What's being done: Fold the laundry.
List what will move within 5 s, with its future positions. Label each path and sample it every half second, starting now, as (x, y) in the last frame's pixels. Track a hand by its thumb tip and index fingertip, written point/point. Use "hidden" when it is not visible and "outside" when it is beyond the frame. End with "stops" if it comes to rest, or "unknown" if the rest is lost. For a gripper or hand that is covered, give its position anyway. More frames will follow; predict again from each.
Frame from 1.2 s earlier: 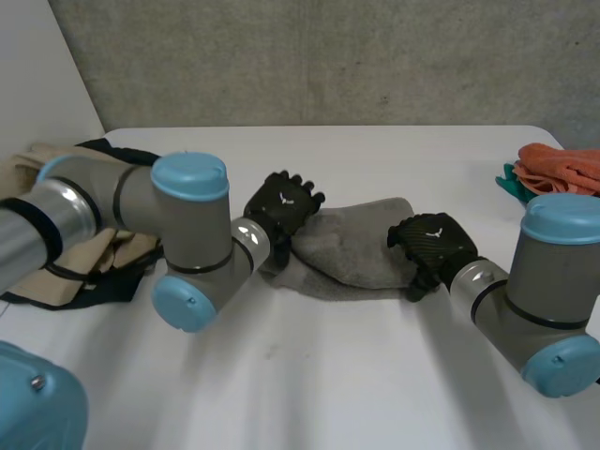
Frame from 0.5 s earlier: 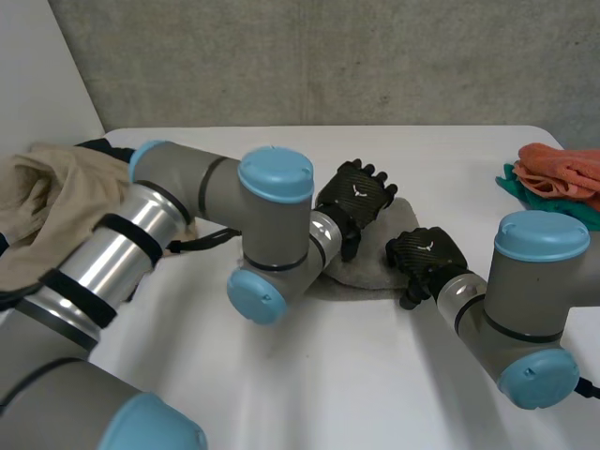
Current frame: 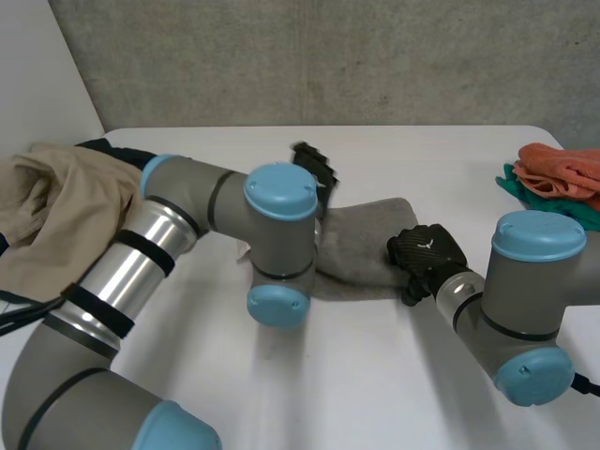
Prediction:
gray towel: (337, 249) (337, 249) (337, 249) (337, 249) (337, 249) (337, 249) (343, 250) (351, 251) (344, 256) (327, 262) (327, 262)
left black-gloved robot hand: (312, 230)/(334, 183) (313, 239)/(344, 198) (314, 249)/(354, 212) (314, 255)/(362, 221) (314, 245)/(362, 203) (313, 235)/(362, 185) (297, 233)/(337, 183) (278, 232)/(305, 183) (256, 235)/(278, 172) (262, 239)/(286, 152) (295, 236)/(316, 148)
right black-gloved robot hand: (408, 301)/(392, 255) (410, 298)/(393, 254) (412, 296)/(393, 252) (413, 294)/(394, 251) (413, 295)/(393, 252) (413, 296)/(393, 252) (429, 290)/(408, 247) (449, 283)/(427, 241) (394, 295)/(364, 254) (323, 294)/(290, 236) (368, 253)/(347, 171)

